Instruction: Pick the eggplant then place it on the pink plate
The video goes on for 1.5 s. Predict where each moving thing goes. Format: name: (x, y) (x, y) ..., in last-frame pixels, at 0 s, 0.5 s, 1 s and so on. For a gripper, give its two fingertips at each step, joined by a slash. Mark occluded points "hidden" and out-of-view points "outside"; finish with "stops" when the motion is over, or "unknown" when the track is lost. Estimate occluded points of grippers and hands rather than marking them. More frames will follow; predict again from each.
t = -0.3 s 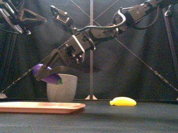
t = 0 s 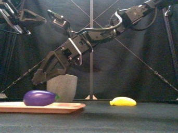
purple eggplant: (41, 98) (44, 98) (35, 98) (27, 98)
right gripper: (33, 82)/(34, 79) (62, 53)/(62, 46) (93, 33)/(95, 24) (121, 22)/(128, 11)

